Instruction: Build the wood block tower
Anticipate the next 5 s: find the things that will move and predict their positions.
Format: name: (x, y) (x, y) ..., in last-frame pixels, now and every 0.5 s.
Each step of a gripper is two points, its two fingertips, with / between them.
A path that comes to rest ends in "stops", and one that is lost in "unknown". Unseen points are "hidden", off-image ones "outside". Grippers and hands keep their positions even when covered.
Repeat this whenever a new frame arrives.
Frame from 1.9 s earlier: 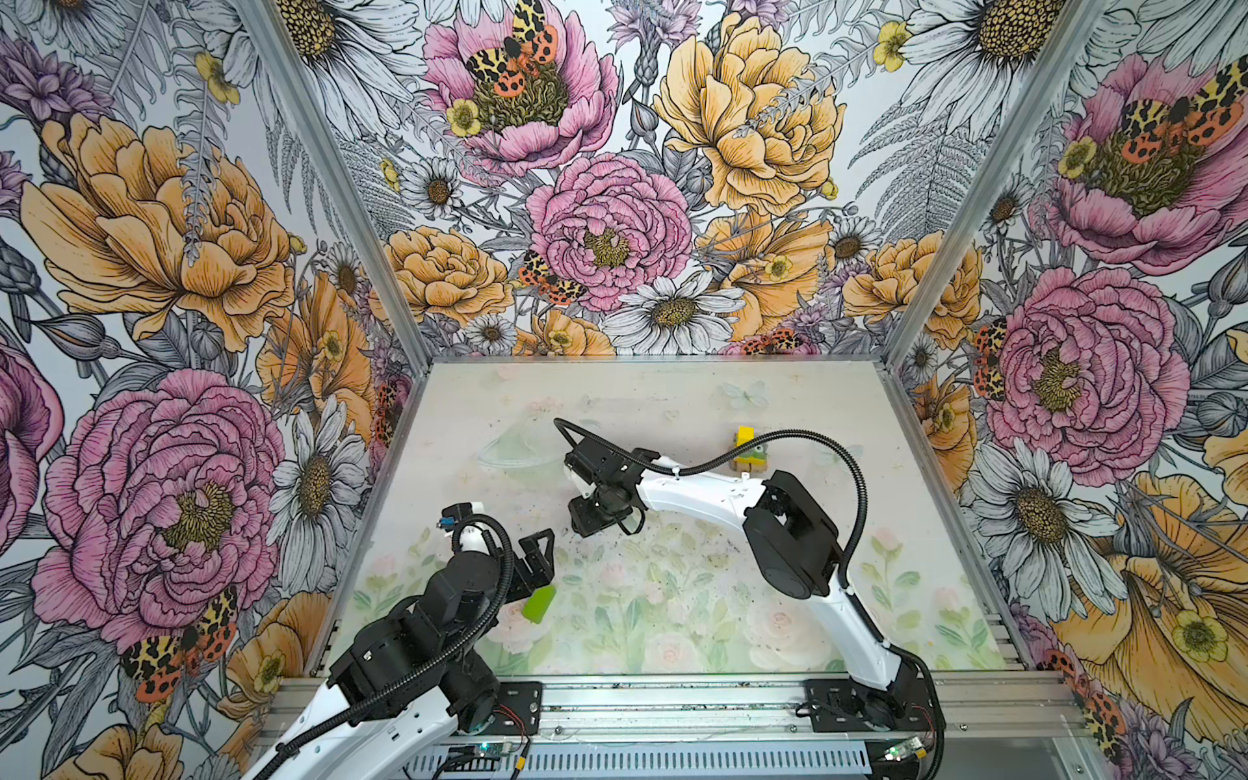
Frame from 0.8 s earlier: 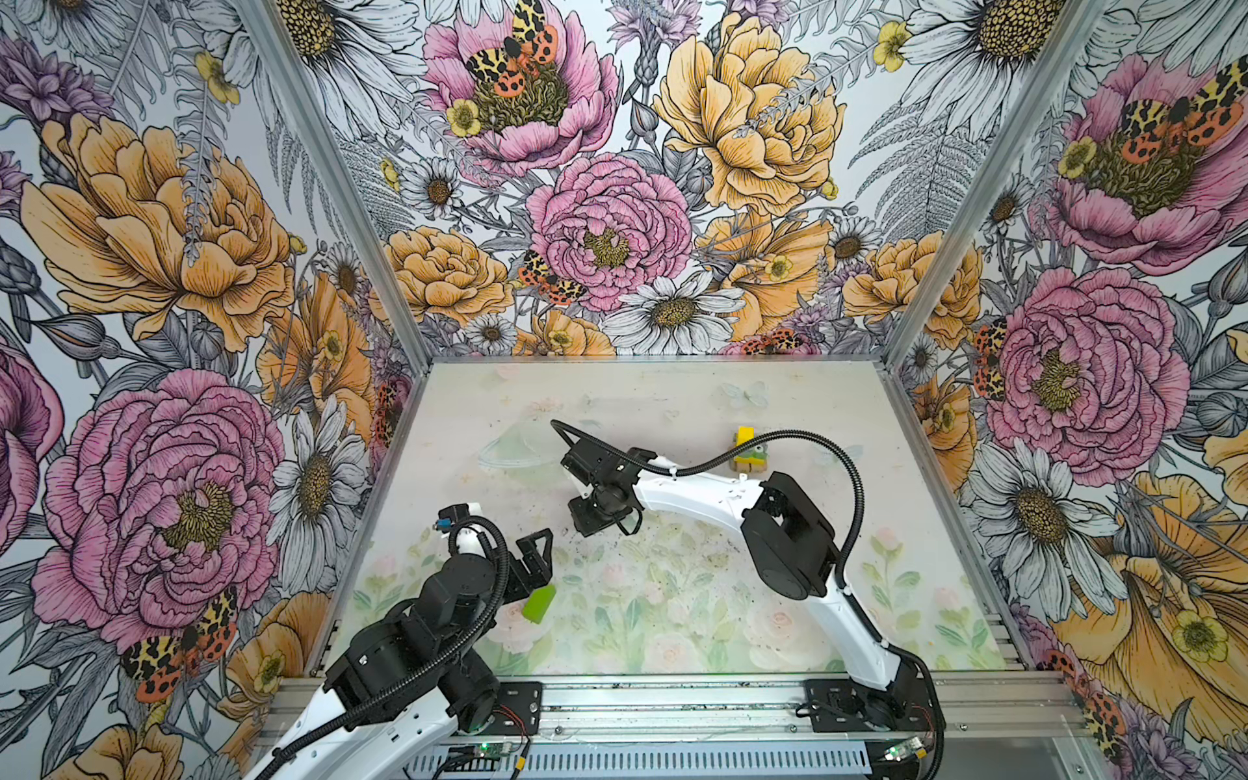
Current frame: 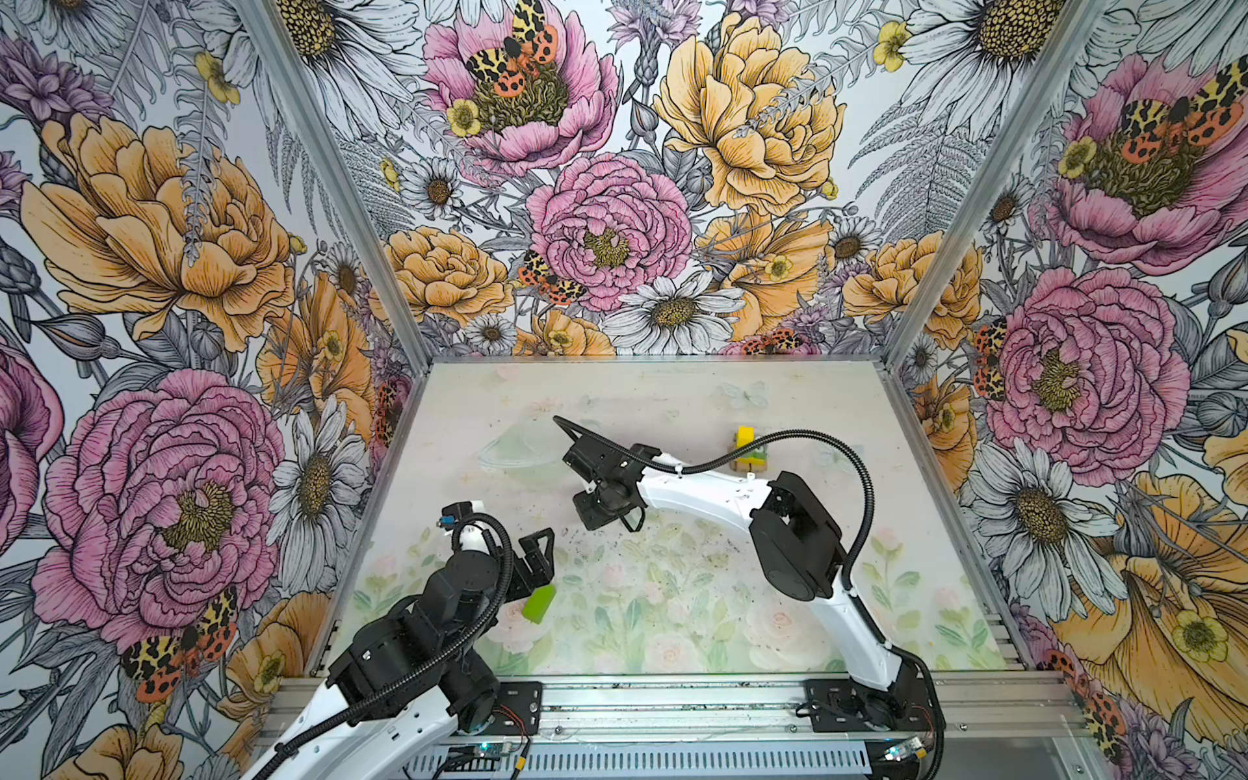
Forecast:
left gripper: (507, 532)/(552, 530) (534, 513)/(579, 513) (587, 478)/(626, 484) (610, 462)/(646, 466) (612, 457)/(647, 461) (612, 456)/(647, 460) (612, 454)/(647, 458) (612, 453)/(647, 457) stops
right gripper: (577, 509)/(589, 530) (634, 447)/(642, 470) (737, 421)/(739, 443) (770, 421)/(770, 444) (770, 428)/(769, 448) (766, 428)/(764, 448) (765, 427)/(763, 447) (763, 426)/(761, 445) (762, 425)/(761, 444) (762, 423)/(761, 443) (747, 421)/(766, 441)

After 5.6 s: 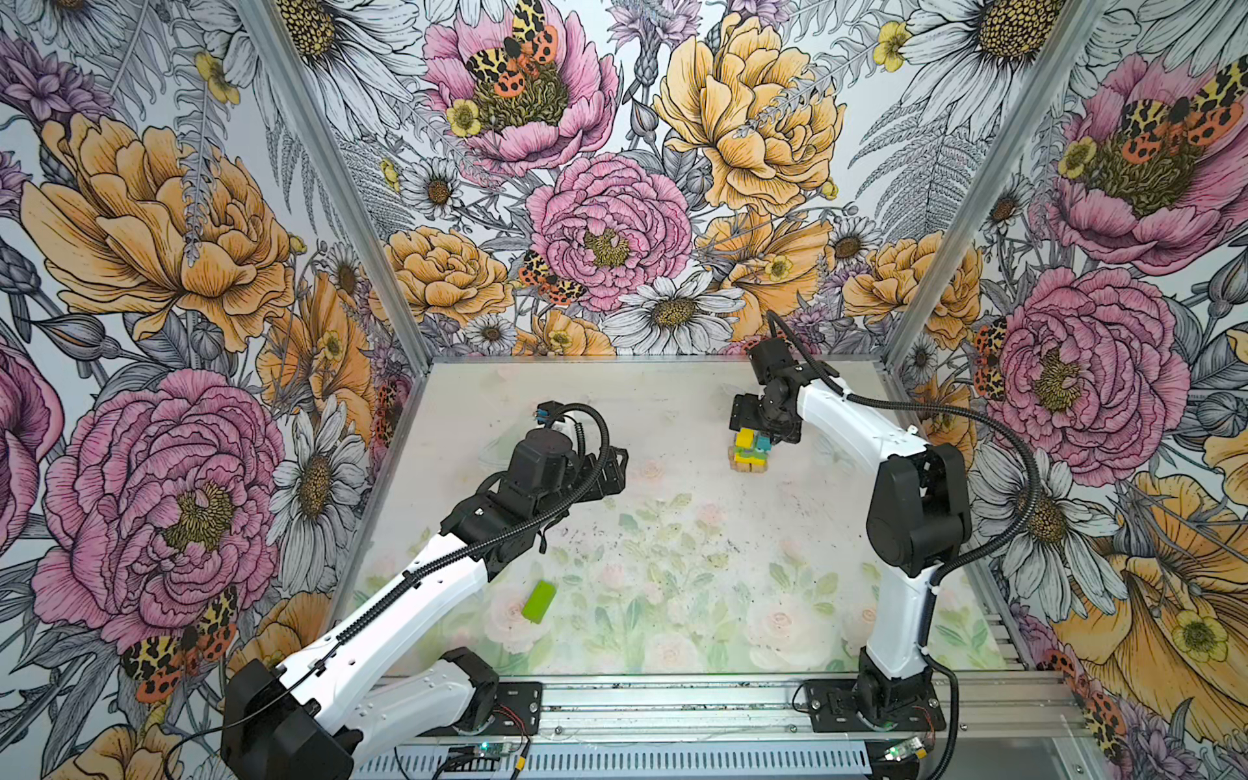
left gripper: (589, 448)/(628, 452) (583, 448)/(623, 451) (581, 448)/(622, 450) (581, 448)/(622, 450) (581, 448)/(622, 450) (581, 448)/(622, 450) (581, 448)/(622, 450) (574, 456)/(615, 458) (539, 491)/(578, 498) (537, 542)/(571, 556) (536, 585)/(566, 604)
right gripper: (733, 427)/(772, 443) (733, 424)/(774, 440) (733, 425)/(774, 439) (732, 430)/(773, 443) (731, 432)/(771, 446) (734, 434)/(769, 447) (733, 434)/(770, 447) (732, 430)/(767, 445) (735, 416)/(739, 439) (744, 434)/(744, 459) (752, 450)/(751, 475)

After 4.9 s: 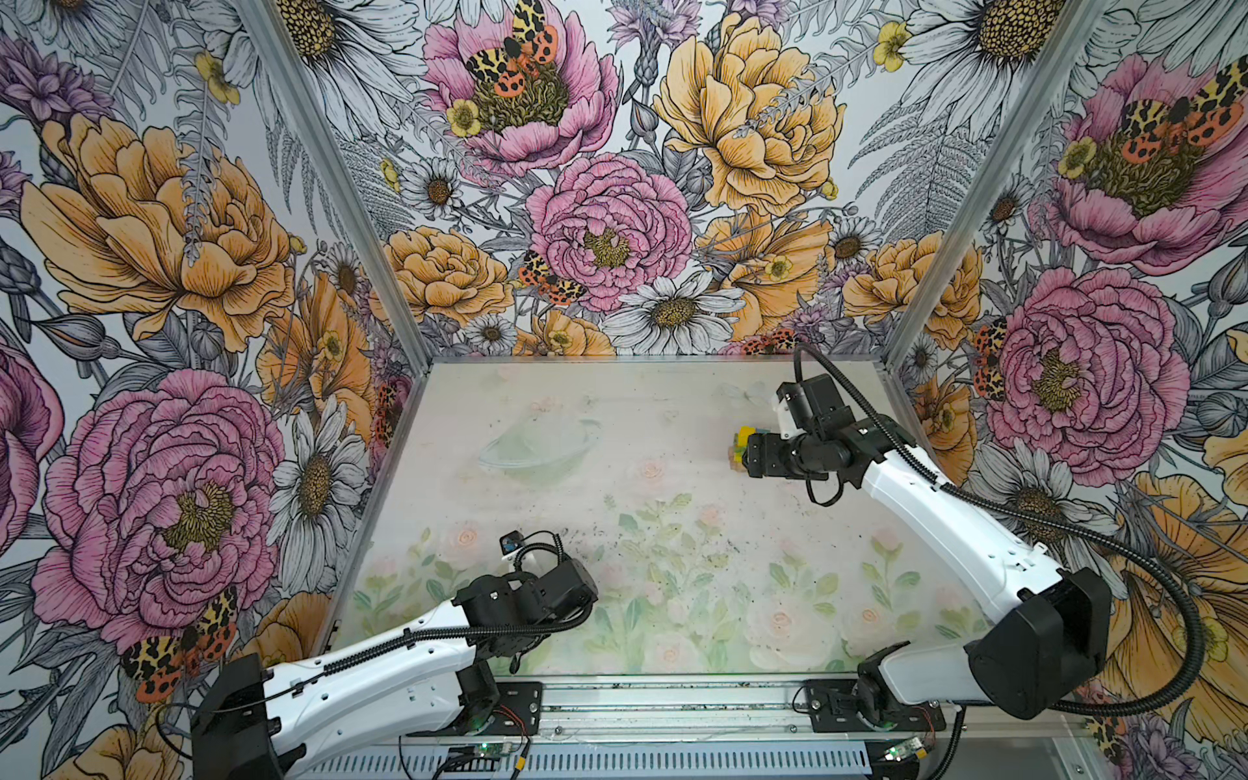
left gripper: (538, 583)/(567, 603) (527, 592)/(562, 608) (527, 589)/(554, 603) (543, 576)/(569, 592) (560, 563)/(587, 577) (568, 557)/(594, 573) (558, 565)/(579, 589) (582, 565)/(595, 587) (586, 559)/(598, 584) (517, 516)/(542, 535) (501, 511)/(530, 526)
right gripper: (751, 450)/(751, 476) (754, 447)/(753, 474) (758, 445)/(755, 472) (757, 445)/(755, 472) (758, 447)/(756, 473) (757, 450)/(756, 476) (753, 454)/(753, 482) (753, 455)/(753, 482) (748, 463)/(748, 491) (686, 511)/(691, 540) (603, 562)/(613, 593)

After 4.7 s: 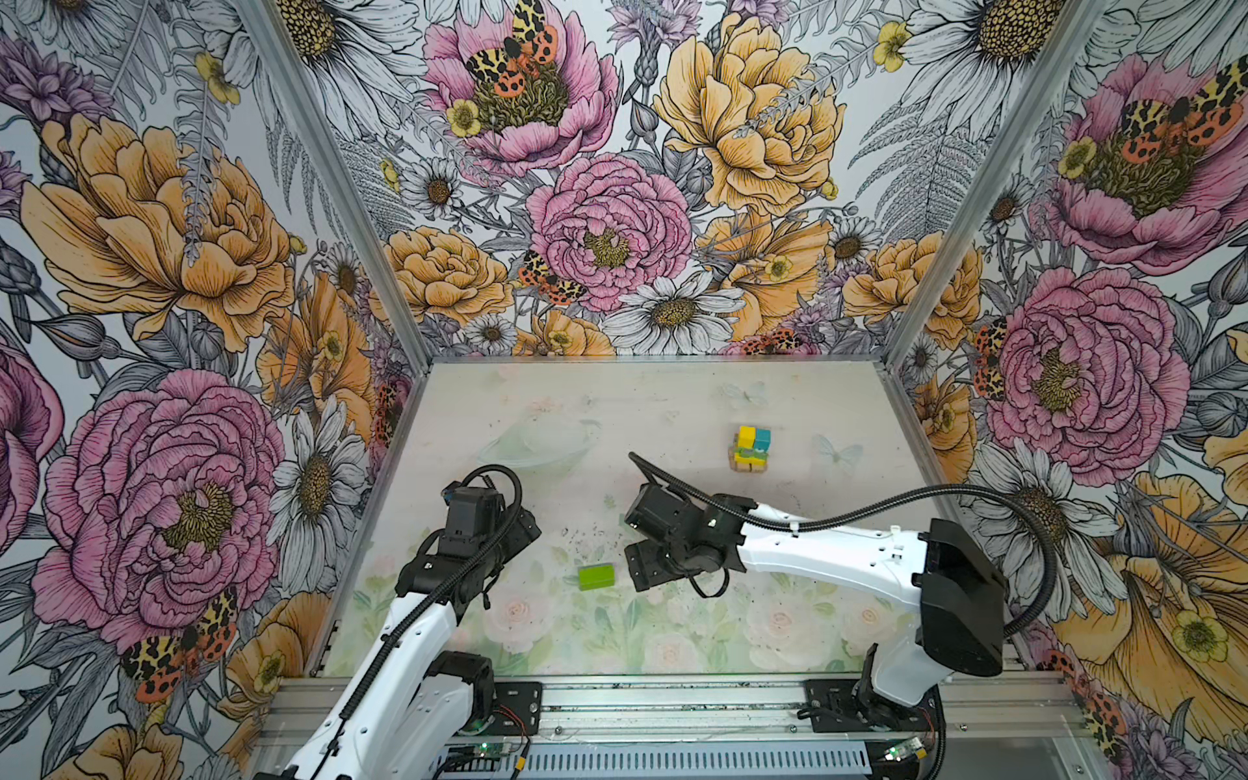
green rectangular block: (595, 575) (595, 575) hidden hidden hidden hidden hidden hidden hidden hidden (757, 429)
left gripper: (509, 513)/(536, 530) (493, 509)/(525, 523) (487, 505)/(521, 516) (487, 505)/(521, 515) (487, 505)/(521, 515) (487, 505)/(521, 515) (495, 502)/(530, 512) (555, 486)/(588, 497) (614, 471)/(645, 487) (649, 464)/(681, 484) (654, 460)/(685, 481)
right gripper: (628, 558)/(638, 589) (581, 565)/(591, 597) (575, 567)/(582, 598) (571, 565)/(579, 597) (573, 565)/(579, 595) (578, 570)/(582, 595) (595, 561)/(601, 583) (683, 482)/(682, 505) (733, 445)/(731, 466) (753, 415)/(751, 437) (745, 418)/(758, 437)

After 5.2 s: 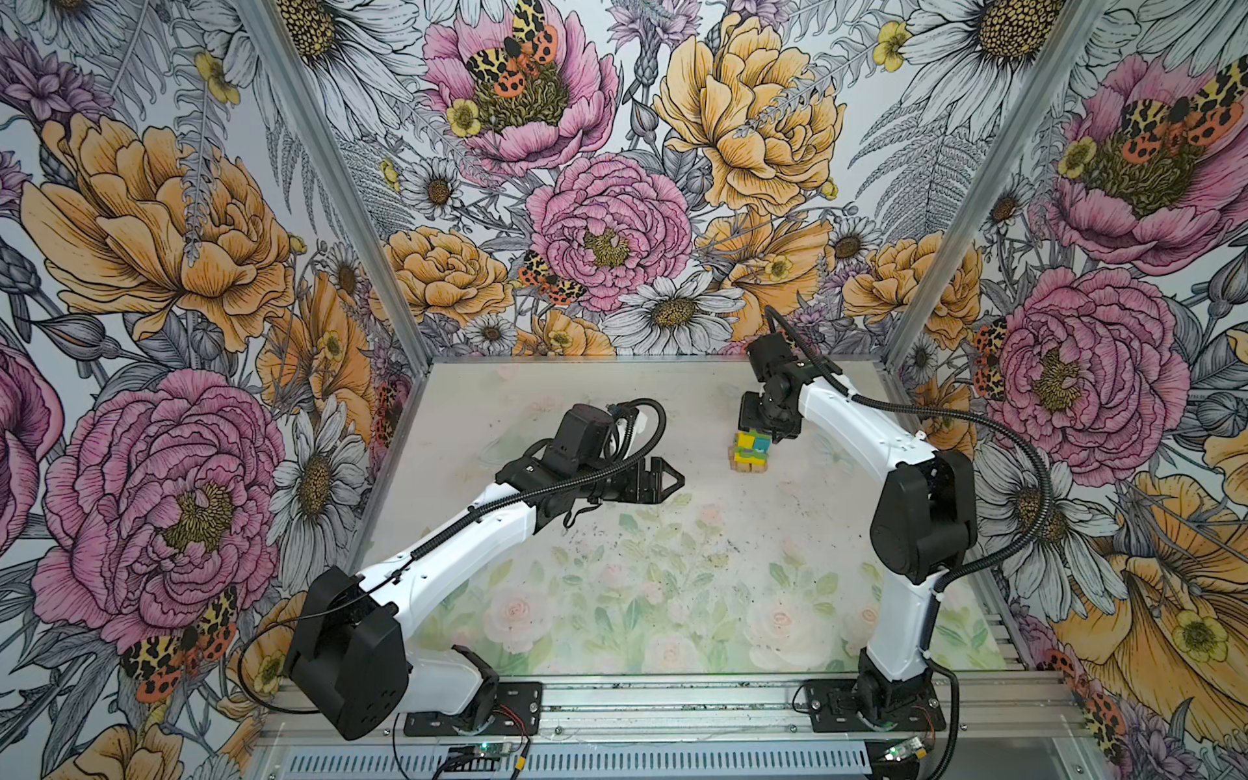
left gripper: (655, 458)/(686, 480) (656, 458)/(687, 479) (657, 456)/(688, 478) (657, 456)/(688, 479) (657, 456)/(688, 480) (657, 456)/(688, 479) (653, 453)/(684, 475) (610, 449)/(645, 461) (505, 495)/(552, 493) (483, 494)/(536, 488) (470, 484)/(535, 472)
right gripper: (743, 419)/(761, 437) (744, 419)/(762, 436) (743, 418)/(763, 435) (742, 419)/(764, 436) (741, 421)/(764, 437) (739, 423)/(767, 437) (738, 417)/(772, 434) (760, 384)/(759, 409) (799, 427)/(794, 460) (822, 447)/(830, 478) (835, 456)/(894, 475)

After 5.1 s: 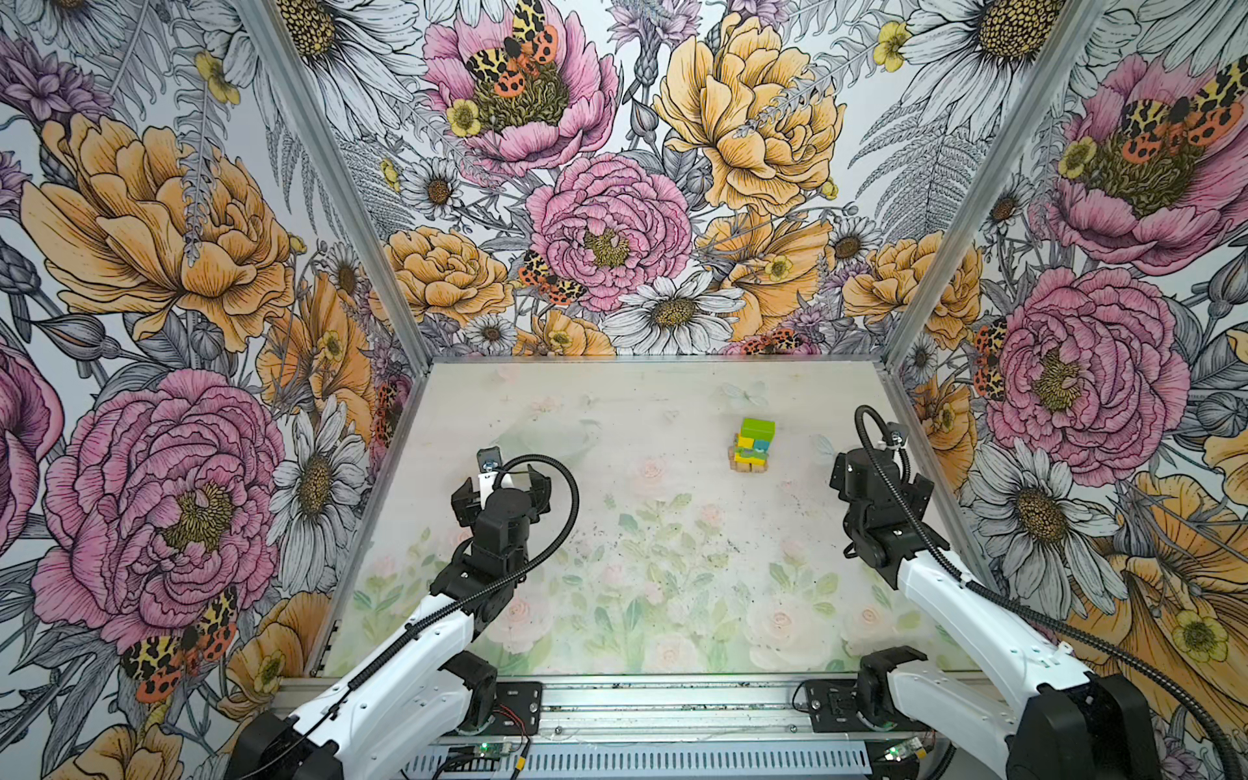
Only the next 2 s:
left gripper: (466, 482)/(534, 468) (435, 482)/(497, 466) (438, 474)/(497, 462) (447, 467)/(503, 457) (460, 450)/(511, 443)
right gripper: (839, 458)/(911, 474) (848, 460)/(920, 476) (848, 453)/(912, 469) (836, 454)/(896, 465) (823, 450)/(881, 460)

